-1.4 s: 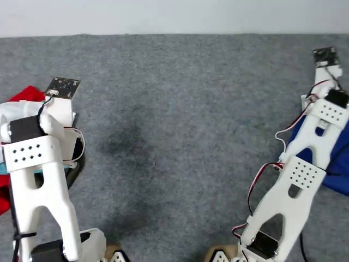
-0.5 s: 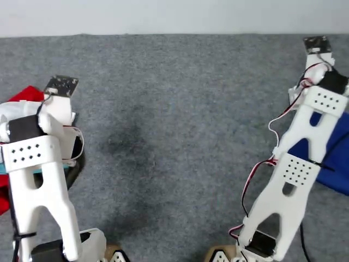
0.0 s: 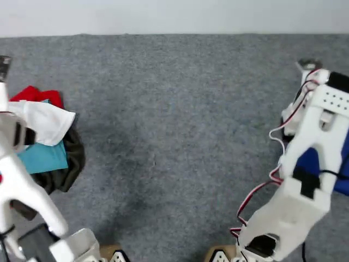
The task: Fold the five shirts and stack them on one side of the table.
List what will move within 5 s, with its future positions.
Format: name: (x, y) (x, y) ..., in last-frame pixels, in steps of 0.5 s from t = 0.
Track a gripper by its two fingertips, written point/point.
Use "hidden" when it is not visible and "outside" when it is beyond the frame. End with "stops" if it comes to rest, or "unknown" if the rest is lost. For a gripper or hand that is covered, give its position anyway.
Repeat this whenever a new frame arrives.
white printed T-shirt: (31, 124) (31, 124) (31, 124) (41, 120) (92, 100) (188, 128) (190, 139) (186, 141) stops
left gripper: (30, 136)/(19, 136) outside outside outside (90, 60)/(82, 60) (166, 78)/(159, 75) (123, 129)/(115, 125) (100, 131)/(88, 125) (84, 123)/(69, 118) (62, 125)/(48, 123) (52, 129)/(37, 128)
right gripper: (288, 141)/(302, 142) (284, 153)/(297, 153) (279, 165)/(292, 164) (276, 176)/(289, 174) (279, 186)/(292, 182) (276, 188)/(289, 184) (249, 175)/(263, 172) (231, 177)/(244, 173) (221, 185)/(234, 178) (217, 176)/(230, 168) (204, 160)/(218, 153)

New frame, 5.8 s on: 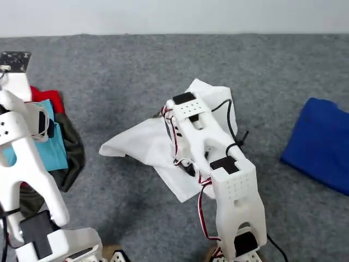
white printed T-shirt: (185, 140) (181, 137) (178, 135) (175, 132) (174, 132) (174, 132) (174, 132) (174, 134) (174, 136) (174, 140) (174, 140)
left gripper: (52, 136)/(37, 135) (52, 136)/(37, 135) (54, 140)/(39, 138) (56, 143)/(41, 141) stops
right gripper: (192, 175)/(197, 170) (184, 131)/(189, 128) (172, 120)/(180, 115) (161, 108)/(170, 102) (174, 139)/(186, 131) (181, 186)/(191, 176) (180, 202)/(189, 192) (184, 201)/(191, 194) (190, 199)/(194, 194) (193, 203)/(200, 195) (192, 218)/(201, 208)

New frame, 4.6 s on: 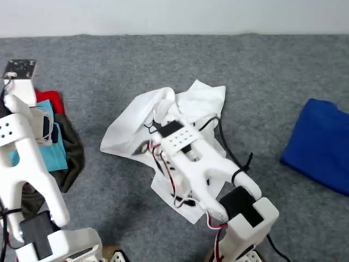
white printed T-shirt: (174, 140) (174, 140) (174, 140) (175, 137) (180, 132) (180, 132) (180, 132) (181, 133) (181, 134) (181, 134) (184, 129)
left gripper: (56, 142)/(41, 140) (56, 142)/(41, 140) (56, 142)/(41, 140) (56, 142)/(41, 140) (91, 133)/(75, 128) (148, 156)/(134, 145) (131, 155)/(117, 145) (114, 154)/(100, 144) (112, 164)/(97, 152) (122, 177)/(110, 166) (112, 150)/(107, 145)
right gripper: (193, 206)/(201, 196) (192, 222)/(201, 211) (189, 211)/(194, 206) (198, 200)/(203, 196) (236, 176)/(240, 171) (237, 176)/(241, 171) (243, 171)/(248, 167) (250, 166)/(255, 162) (254, 163)/(259, 159) (254, 163)/(259, 159) (262, 143)/(268, 139)

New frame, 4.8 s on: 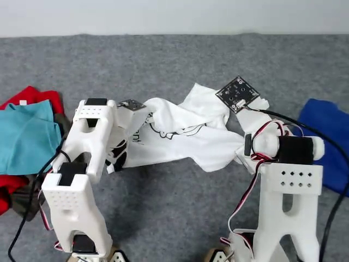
white printed T-shirt: (181, 133) (188, 123) (194, 113) (194, 108) (194, 102) (193, 108) (192, 133) (191, 142) (188, 129) (187, 129) (187, 139)
left gripper: (117, 171)/(112, 167) (104, 117)/(98, 113) (89, 72)/(82, 67) (66, 63)/(58, 58) (42, 54)/(33, 49) (37, 57)/(28, 53) (58, 80)/(51, 75) (80, 85)/(75, 80) (93, 58)/(88, 53) (97, 59)/(91, 55) (101, 96)/(96, 92)
right gripper: (254, 163)/(259, 159) (275, 115)/(281, 110) (292, 76)/(299, 71) outside outside outside outside (286, 69)/(291, 61) (265, 54)/(270, 47) (260, 56)/(264, 50) (258, 90)/(264, 85)

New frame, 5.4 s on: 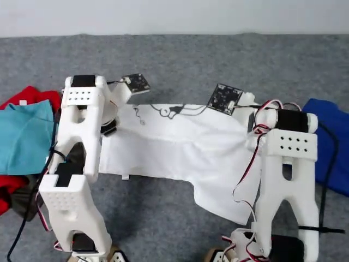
white printed T-shirt: (188, 150) (187, 153) (186, 157) (184, 158) (184, 158) (184, 158) (184, 155) stops
left gripper: (106, 132)/(101, 128) (104, 144)/(99, 140) (101, 157)/(97, 153) (95, 159)/(82, 149) (89, 138)/(77, 127) (116, 136)/(106, 123) (112, 126)/(105, 120) (112, 120)/(107, 117) (96, 114)/(87, 112) (86, 110)/(74, 110) (90, 110)/(78, 109)
right gripper: (258, 131)/(264, 127) (260, 149)/(265, 145) (255, 172)/(261, 168) (254, 176)/(261, 172) (252, 151)/(265, 143) (242, 140)/(254, 133) (241, 128)/(249, 124) (240, 124)/(246, 120) (243, 125)/(249, 122) (245, 126)/(251, 122) (247, 126)/(253, 123)

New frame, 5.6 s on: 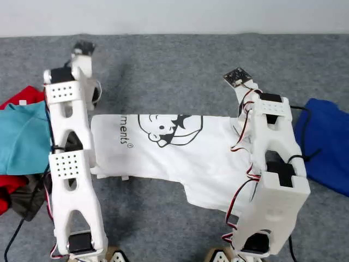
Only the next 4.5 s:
white printed T-shirt: (182, 154) (182, 154) (182, 154) (182, 154) (182, 154) (182, 154) (182, 153) (179, 148) (177, 145) (177, 145)
left gripper: (95, 109)/(83, 109) (101, 89)/(87, 87) (149, 112)/(137, 105) (195, 159)/(187, 148) (227, 209)/(225, 195) (228, 212)/(227, 202) (233, 203)/(232, 197) (234, 179)/(233, 173) (223, 155)/(219, 147) (217, 149)/(209, 138)
right gripper: (249, 127)/(255, 123) (248, 121)/(258, 116) (286, 132)/(299, 129) outside outside outside outside outside outside outside

